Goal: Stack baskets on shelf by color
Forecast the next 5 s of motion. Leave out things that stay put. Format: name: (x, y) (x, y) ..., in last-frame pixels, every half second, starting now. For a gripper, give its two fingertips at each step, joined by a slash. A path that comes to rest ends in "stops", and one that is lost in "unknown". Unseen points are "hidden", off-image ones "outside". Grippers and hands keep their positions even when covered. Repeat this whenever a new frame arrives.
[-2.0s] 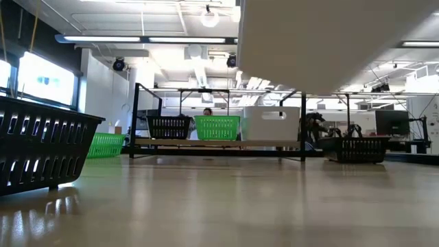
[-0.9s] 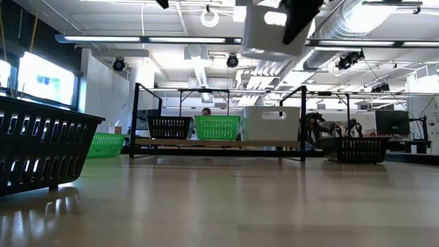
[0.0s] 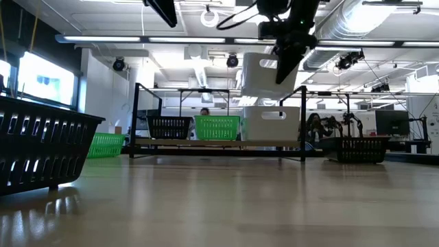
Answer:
white plastic bin: (270, 76) (270, 86) (270, 89) (270, 94) (270, 100) (270, 112) (270, 116) stops
left gripper: (172, 27)/(176, 25) (174, 29)/(179, 27) (176, 29)/(181, 26) (177, 28)/(182, 25) (177, 28)/(182, 25) (177, 28)/(182, 25) (167, 27)/(171, 25) (140, 30)/(144, 29) outside outside outside
right gripper: (279, 84)/(277, 82) (282, 95)/(280, 92) (282, 97)/(280, 95) (283, 102)/(281, 100) (282, 102)/(278, 98) (283, 93)/(279, 91) (288, 85)/(285, 83) (295, 74)/(292, 73) (298, 67)/(294, 66) (300, 61)/(296, 60) (301, 57)/(297, 55)

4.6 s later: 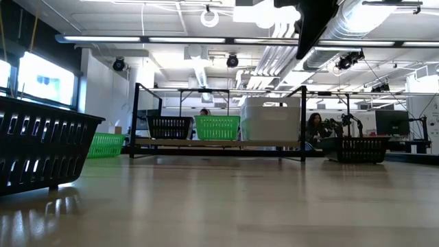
black slotted basket: (38, 145) (38, 145) (38, 145) (39, 145) (42, 145) (48, 123) (101, 56) (158, 45) (174, 67) (171, 91) (167, 105)
left gripper: outside outside outside outside outside (0, 72)/(0, 67) (62, 22)/(67, 17) (147, 32)/(150, 29) (171, 61)/(173, 59) (167, 87)/(169, 85) (163, 104)/(165, 102)
right gripper: (300, 60)/(296, 58) (301, 56)/(297, 55) (302, 52)/(297, 51) (302, 51)/(297, 50) (302, 51)/(297, 50) (302, 51)/(297, 50) (302, 51)/(297, 49) (302, 46)/(298, 45) (303, 49)/(299, 47) (304, 53)/(299, 50) (304, 53)/(299, 50)

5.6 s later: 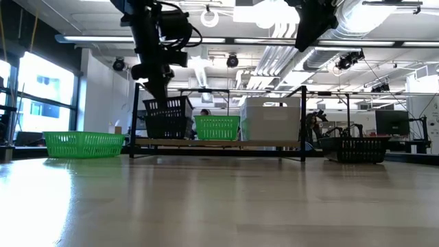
black slotted basket: (168, 110) (169, 116) (169, 117) (169, 117) (169, 119) (169, 126) stops
left gripper: (163, 109)/(165, 107) (165, 108)/(169, 105) (166, 107)/(169, 104) (171, 97)/(174, 96) (171, 106)/(174, 105) (173, 99)/(177, 97) (178, 81)/(181, 79) (168, 74)/(172, 72) (139, 63)/(145, 61) (105, 51)/(111, 49) (91, 44)/(97, 42)
right gripper: (302, 52)/(296, 48) (302, 52)/(296, 48) (305, 53)/(298, 48) (307, 51)/(300, 46) (307, 51)/(300, 46) (311, 53)/(305, 46) (328, 56)/(320, 42) (381, 48)/(357, 26) (420, 31)/(379, 14) outside outside

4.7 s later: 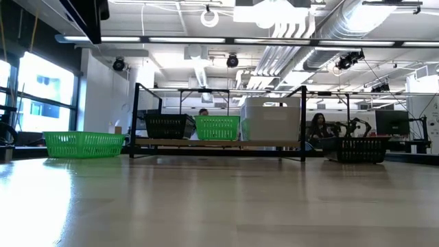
green slotted basket: hidden hidden hidden hidden hidden (328, 48) (293, 50) (258, 51) (229, 58) (221, 85) (221, 101)
left gripper: (94, 45)/(100, 43) (89, 43)/(95, 41) (89, 43)/(95, 41) (89, 43)/(95, 41) (93, 43)/(99, 41) (100, 44)/(106, 42) (110, 52)/(116, 49) (121, 60)/(126, 57) (129, 66)/(135, 63) stops
right gripper: outside outside outside outside outside (355, 5)/(350, 1) (310, 23)/(307, 19) (265, 40)/(263, 37) (228, 60)/(226, 57) (222, 88)/(220, 85) (222, 106)/(220, 104)

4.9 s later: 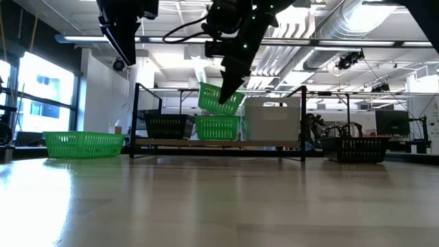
green slotted basket: (220, 99) (222, 109) (222, 110) (220, 125) stops
left gripper: (130, 67)/(136, 64) (130, 67)/(136, 64) (130, 67)/(136, 64) (126, 67)/(132, 64) (104, 38)/(109, 36) outside outside outside outside outside outside
right gripper: (222, 104)/(219, 102) (224, 114)/(221, 112) (223, 114)/(220, 111) (222, 100)/(219, 98) (225, 78)/(219, 75) (219, 66)/(211, 60) (215, 57)/(207, 50) (212, 51)/(204, 42) (211, 48)/(203, 38) stops

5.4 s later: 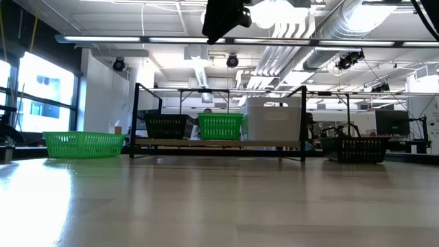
white plastic bin: hidden hidden hidden (69, 55) (103, 42) (108, 44) (124, 42) (154, 38) (174, 48) (181, 52) (207, 71)
left gripper: outside outside outside (84, 20)/(82, 14) (90, 22)/(93, 15) (95, 28)/(99, 22) (110, 39)/(114, 33) (130, 48)/(134, 41) (143, 55)/(146, 48) (143, 63)/(150, 49) (143, 75)/(156, 55)
right gripper: (211, 45)/(203, 34) (210, 41)/(203, 29) outside outside outside outside (133, 8)/(74, 15) (165, 29)/(117, 22) (191, 58)/(147, 37) (198, 64)/(189, 54) (216, 62)/(213, 56)

